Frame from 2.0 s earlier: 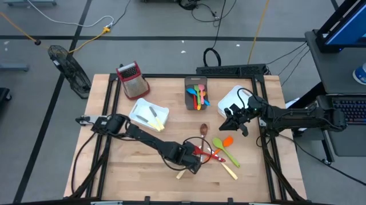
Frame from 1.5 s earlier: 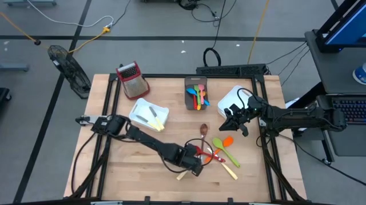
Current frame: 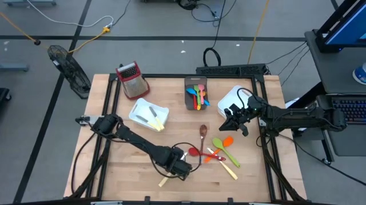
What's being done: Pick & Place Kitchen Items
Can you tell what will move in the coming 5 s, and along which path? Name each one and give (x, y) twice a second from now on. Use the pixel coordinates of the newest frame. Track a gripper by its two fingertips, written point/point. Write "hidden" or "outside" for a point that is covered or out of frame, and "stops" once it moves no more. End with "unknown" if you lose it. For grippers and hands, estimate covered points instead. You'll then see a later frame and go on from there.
cream-handled knife: (173, 169) (177, 154) (169, 144) (161, 134) (157, 125) (151, 119) (150, 118) (149, 117) (149, 117) hidden (149, 117)
robot's left gripper: (173, 168)/(173, 169) (178, 153)/(178, 153) (167, 136)/(167, 136) (157, 130)/(158, 130) (155, 124)/(155, 124) (149, 123)/(149, 122) (149, 117)/(149, 117) (146, 117)/(151, 116) (145, 121)/(152, 120) (160, 119)/(166, 118) (175, 135)/(181, 135)
robot's right gripper: (219, 129)/(219, 129) (219, 129)/(219, 129) (219, 129)/(219, 129) (220, 130)/(220, 130) (222, 134)/(222, 133) (222, 134)/(222, 133) (222, 134)/(222, 133) (222, 134)/(222, 134) (222, 134)/(222, 134) (226, 139)/(226, 139) (234, 153)/(234, 153)

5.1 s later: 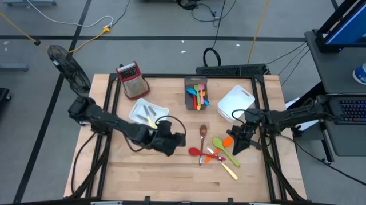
robot's left gripper: (179, 136)/(184, 136) (173, 142)/(178, 144) (165, 150)/(170, 154) (163, 150)/(166, 154) (165, 153)/(167, 158) (167, 151)/(169, 156) (169, 149)/(171, 154) stops
robot's right gripper: (233, 155)/(233, 155) (227, 155)/(225, 154) (216, 156)/(213, 151) (209, 161)/(208, 155) (211, 155)/(211, 150) (212, 156)/(212, 151) (215, 155)/(215, 150) (216, 157)/(216, 153) (216, 156)/(216, 153) (216, 156)/(215, 152) (217, 159)/(216, 154)

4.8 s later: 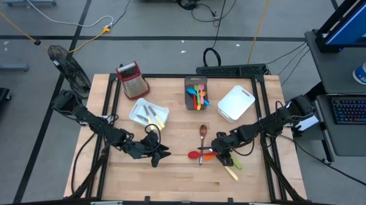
red spoon: (206, 154) (207, 155) (207, 155) (207, 155) (208, 155) (207, 155) (207, 155) (206, 154) (206, 149) (217, 128) (233, 108)
robot's left gripper: (170, 149)/(171, 154) (170, 149)/(171, 154) (170, 149)/(171, 154) (170, 149)/(171, 154) (170, 149)/(171, 154) (170, 148)/(172, 153) (171, 146)/(173, 151) (171, 146)/(173, 151) (171, 146)/(173, 151) (171, 139)/(174, 145) (173, 127)/(176, 133)
robot's right gripper: (217, 159)/(216, 153) (218, 159)/(217, 154) (218, 161)/(217, 156) (218, 161)/(217, 156) (216, 159)/(215, 154) (215, 158)/(215, 153) (216, 157)/(215, 154) (215, 156)/(215, 155) (213, 154)/(213, 153) (217, 137)/(217, 137) (233, 115)/(234, 116)

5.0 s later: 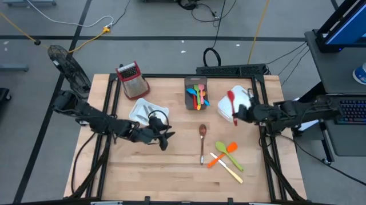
red spoon: (233, 108) (236, 107) (232, 106) (227, 104) stops
robot's left gripper: (173, 127)/(176, 133) (172, 111)/(176, 116) (171, 107)/(176, 111) (175, 117)/(178, 122) (175, 118)/(178, 123) (175, 120)/(178, 125) (176, 121)/(179, 125) (180, 121)/(182, 127) (170, 125)/(172, 132) (157, 126)/(157, 132) (149, 125)/(148, 132)
robot's right gripper: (233, 115)/(234, 116) (235, 112)/(236, 114) (229, 110)/(230, 111) (226, 103)/(226, 107) (221, 100)/(220, 104) (219, 128)/(219, 130) (226, 150)/(226, 150) (232, 148)/(232, 148) (238, 141)/(238, 141) (238, 140)/(238, 140) (241, 138)/(241, 138)

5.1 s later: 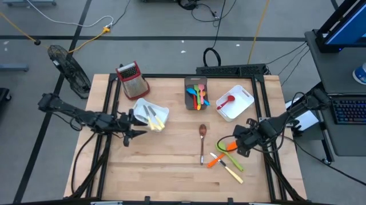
green spoon: (229, 156) (229, 156) (229, 156) (229, 156) (229, 156) (229, 156) (229, 156) (226, 152) (221, 146) (215, 139) (218, 121)
robot's right gripper: (241, 138)/(241, 138) (237, 145)/(237, 145) (236, 157)/(237, 151) (232, 163)/(234, 158) (230, 161)/(233, 156) (231, 159)/(235, 156) (227, 159)/(231, 156) (233, 156)/(235, 155) (232, 157)/(232, 157) (215, 146)/(216, 146) (216, 117)/(217, 118)

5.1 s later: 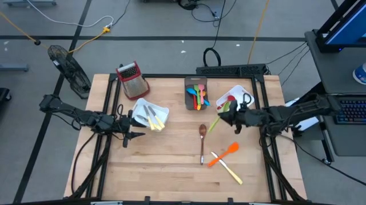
green spoon: (219, 117) (229, 108) (229, 106) (229, 105) stops
robot's right gripper: (219, 115)/(219, 116) (228, 107)/(228, 108) (229, 104)/(229, 106) (230, 101)/(230, 103) (230, 99)/(229, 101) (232, 92)/(231, 93) (231, 98)/(230, 98) (233, 99)/(232, 99) (233, 100)/(232, 99) (225, 108)/(224, 106) (209, 130)/(209, 129)

